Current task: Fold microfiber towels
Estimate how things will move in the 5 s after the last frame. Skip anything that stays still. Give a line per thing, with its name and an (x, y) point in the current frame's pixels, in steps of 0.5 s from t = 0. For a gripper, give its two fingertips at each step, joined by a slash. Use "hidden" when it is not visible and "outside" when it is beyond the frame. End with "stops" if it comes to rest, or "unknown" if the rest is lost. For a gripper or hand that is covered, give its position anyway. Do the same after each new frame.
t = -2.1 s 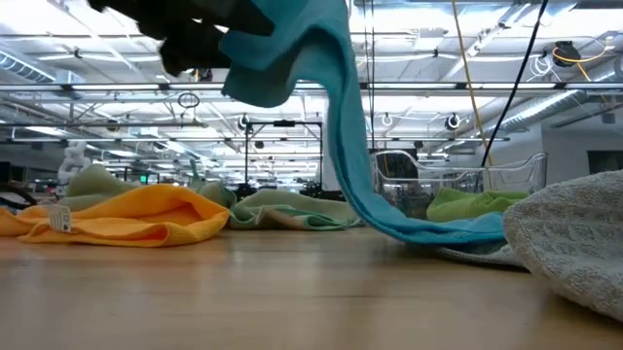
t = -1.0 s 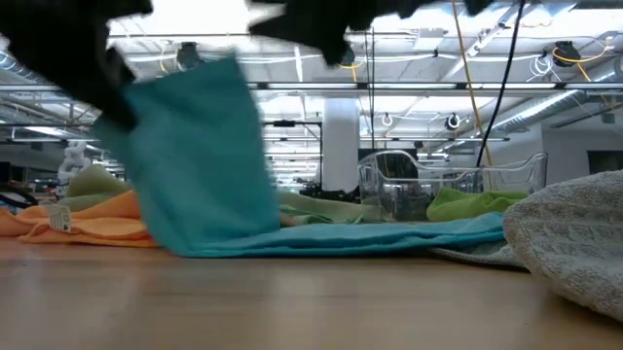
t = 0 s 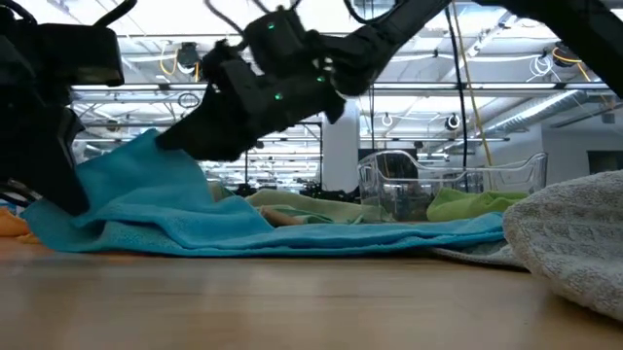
blue microfiber towel: (224, 214) (224, 206) (183, 156) (55, 79) (162, 145) (206, 192) (201, 197) (190, 194) (180, 204) (161, 219) (151, 235)
robot's left gripper: (81, 212)/(81, 212) (77, 213)/(77, 213) (132, 32)/(132, 32) outside outside (204, 57)/(204, 57) (167, 98)/(167, 98) (110, 109)/(110, 109) (96, 130)/(95, 129) (77, 178)/(70, 177) (93, 92)/outside
robot's right gripper: (156, 136)/(161, 150) (150, 134)/(149, 137) outside outside outside (288, 47)/(288, 47) (274, 77)/(274, 77) (248, 108)/(248, 108) (247, 138)/(247, 139) (270, 143)/(268, 159) (273, 144)/(275, 174)

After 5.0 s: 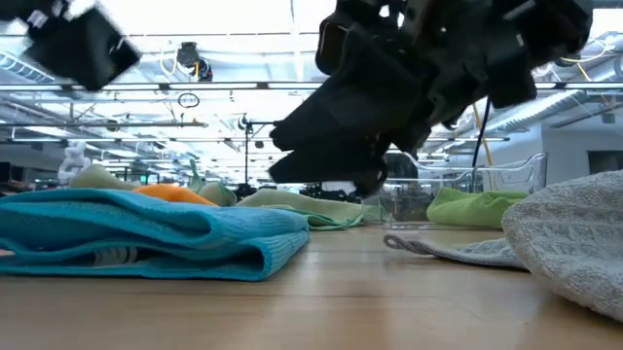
blue microfiber towel: (151, 235) (151, 235) (151, 235) (158, 231) (169, 225) (180, 219) (175, 199) (234, 199) (224, 202) (244, 198) (242, 198)
robot's left gripper: (93, 92)/outside (198, 144)/(189, 141) (197, 143)/(185, 141) (204, 137)/(194, 133) (210, 170)/(193, 168) (176, 180)/(170, 178) (137, 128)/(136, 128) (205, 150)/(205, 150) (193, 145)/(192, 146) (221, 167)/(221, 168) (228, 157)/(228, 157)
robot's right gripper: (273, 144)/(275, 174) (289, 178)/(309, 197) (283, 214)/(305, 236) (283, 236)/(284, 237) (271, 173)/(271, 173) (270, 152)/(270, 153) (269, 112)/(269, 112) (292, 142)/(293, 142) (292, 155)/(292, 154) (305, 149)/(305, 149) (308, 164)/(317, 160)

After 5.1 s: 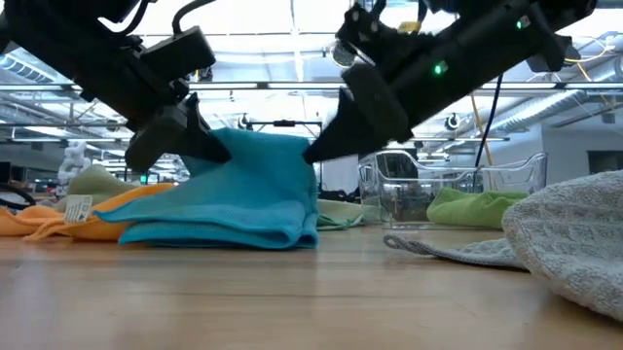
blue microfiber towel: (241, 198) (239, 200) (234, 198) (236, 202) (238, 205) (238, 207) (238, 207) (238, 212) (235, 215) (231, 218) (231, 220)
robot's left gripper: (228, 157)/(229, 158) (233, 156)/(233, 157) (229, 156)/(229, 157) (215, 196)/(214, 197) (218, 193)/(217, 193) (214, 192)/(212, 196) (208, 181)/(200, 198) (179, 174)/(155, 177) (225, 146)/(226, 146) (195, 196)/(194, 196) (165, 229)/(165, 229)
robot's right gripper: (304, 158)/(314, 156) (266, 187)/(271, 188) (274, 232)/(274, 232) (274, 216)/(275, 216) (290, 180)/(295, 182) (285, 243)/(286, 243) (291, 203)/(293, 204) (306, 136)/(308, 139) (254, 195)/(254, 195) (260, 236)/(260, 236) (264, 241)/(264, 241)

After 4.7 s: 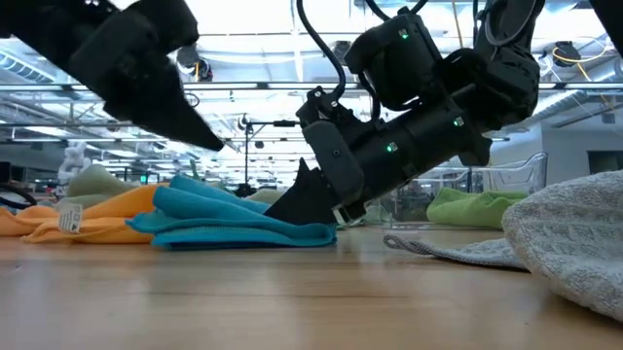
blue microfiber towel: (229, 220) (233, 220) (238, 221) (238, 221) (238, 221) (227, 223) (257, 151) (261, 122) (269, 112) (294, 102) (357, 94)
robot's left gripper: (221, 148)/(221, 147) (146, 229)/(146, 229) (198, 138)/(198, 138) (250, 173)/(257, 160) (256, 233)/(259, 222) (268, 246)/(265, 245) (282, 128)/(282, 128) (282, 96)/(282, 96) (293, 77)/(292, 77) (299, 78)/(298, 78) (291, 79)/(298, 76)
robot's right gripper: (260, 235)/(260, 235) (264, 242)/(264, 242) (278, 192)/(279, 192) (322, 129)/(320, 131) (348, 114)/(343, 116) (355, 118)/(350, 120) (345, 122)/(347, 129) (314, 51)/(321, 81) (302, 64)/(302, 92) (306, 73)/(305, 75) (377, 59)/(377, 60)

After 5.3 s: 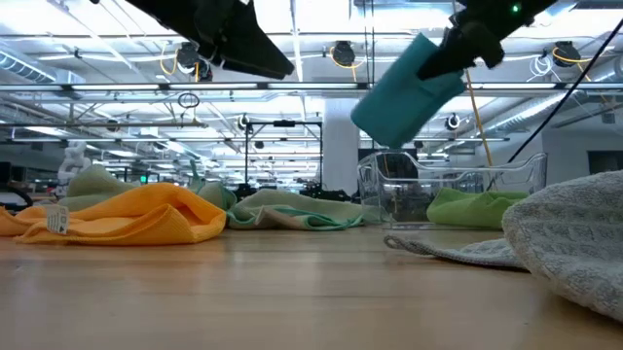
blue microfiber towel: (409, 92) (409, 125) (409, 158) (410, 185) (419, 188) (421, 191) (420, 201) stops
robot's left gripper: (285, 75)/(292, 70) (283, 74)/(289, 68) (281, 74)/(288, 67) (281, 74)/(288, 66) (278, 79)/(285, 71) (280, 78)/(286, 69) (282, 72)/(289, 62) (284, 74)/(290, 66) (268, 93)/(272, 87) (186, 125)/(182, 126) (115, 186)/(90, 187)
robot's right gripper: (418, 76)/(418, 76) (411, 120)/(411, 119) (411, 152)/(411, 151) (411, 180)/(409, 177) (423, 167)/(417, 169) (417, 149)/(416, 152) (423, 197)/(423, 197) (424, 218)/(424, 218) (424, 158)/(424, 158) (426, 92)/(426, 92) (410, 81)/(410, 81)

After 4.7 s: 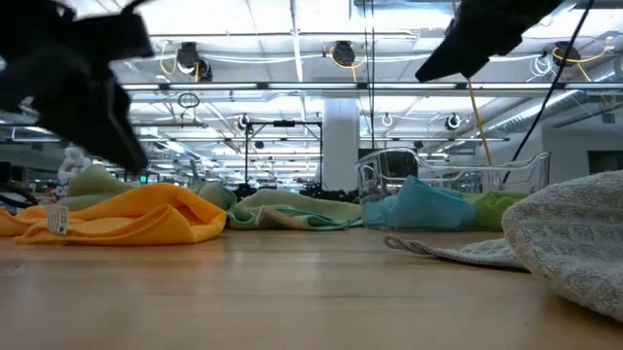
orange microfiber towel: (127, 219) (127, 219) (127, 219) (147, 201) (214, 165) (224, 173) (229, 170) (238, 179) (247, 189) (255, 201) (261, 214)
robot's left gripper: (149, 163)/(141, 170) (78, 195)/(51, 202) (59, 217)/(26, 235) (101, 183)/(99, 184) (272, 52)/(272, 51) (290, 66)/(290, 65) (292, 67)/(292, 65) (271, 108)/(271, 107) (281, 93)/(282, 92) (281, 74)/(283, 68) (156, 163)/(156, 161)
robot's right gripper: (418, 77)/(418, 77) (394, 81)/(394, 81) (369, 79)/(369, 79) (349, 73)/(349, 73) (296, 59)/(301, 68) (294, 100)/(298, 99) (306, 95)/(306, 95) (333, 117)/(328, 112) (302, 80)/(315, 89) (302, 124)/(302, 124) (389, 184)/(389, 184)

